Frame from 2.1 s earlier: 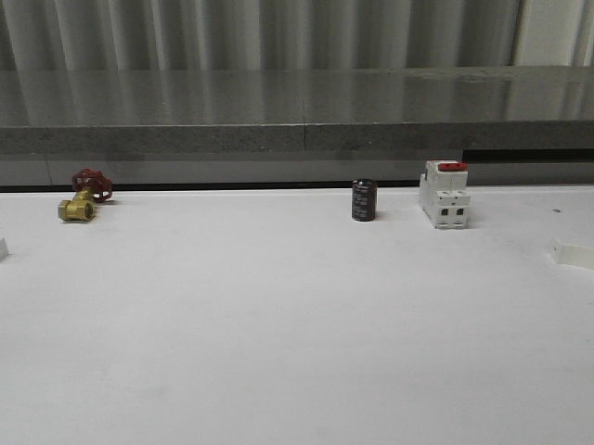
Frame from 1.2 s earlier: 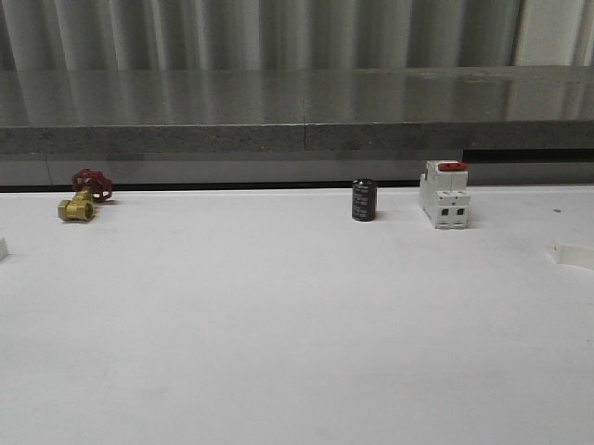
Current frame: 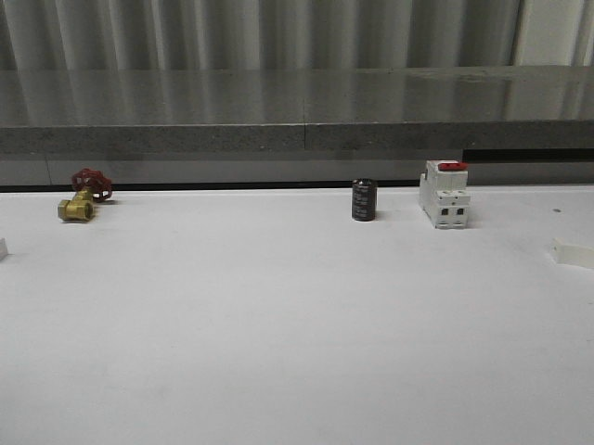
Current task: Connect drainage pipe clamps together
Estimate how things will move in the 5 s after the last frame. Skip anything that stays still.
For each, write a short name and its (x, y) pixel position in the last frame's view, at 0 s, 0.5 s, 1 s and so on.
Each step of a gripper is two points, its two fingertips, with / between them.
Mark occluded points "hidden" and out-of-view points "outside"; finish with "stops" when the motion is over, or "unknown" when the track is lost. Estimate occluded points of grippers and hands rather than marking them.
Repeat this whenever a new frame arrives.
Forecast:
white half-ring pipe clamp: (2, 249) (2, 249) (2, 249) (2, 249) hidden (71, 241) (124, 239) (157, 251) (152, 271) (148, 287) (148, 287)
robot's left gripper: outside outside outside outside outside outside (102, 243)/(118, 242) (115, 268)/(133, 267) (115, 250)/(148, 248) (90, 110)/(90, 110) outside

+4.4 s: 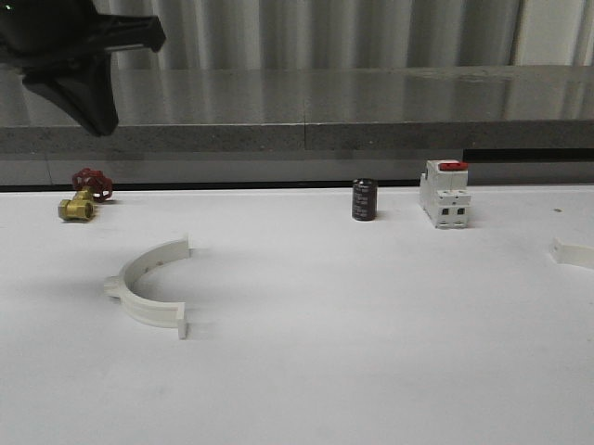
white half-ring pipe clamp: (581, 257) (581, 257) (581, 257) (581, 257) (581, 257) (581, 257) (581, 257) (581, 256) (582, 250) (580, 233) (461, 233)
robot's left gripper: (104, 132)/(105, 132) outside outside stops
robot's right gripper: outside outside outside outside outside outside outside outside outside outside (500, 237)/(525, 239)

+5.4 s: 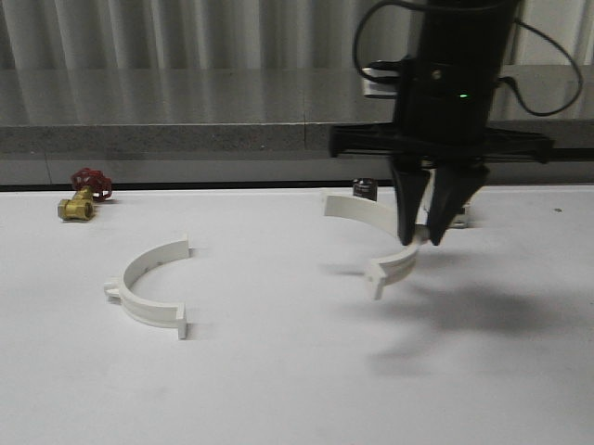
white half-ring pipe clamp: (379, 241) (304, 253) (254, 264) (240, 276) (227, 286) stops
robot's right gripper: (403, 239)/(427, 240) (301, 252)/(321, 251) (271, 264)/(292, 264) (256, 269)/(276, 270) (243, 273)/(276, 275) (247, 214)/(275, 211) (362, 133)/(362, 133) outside outside stops

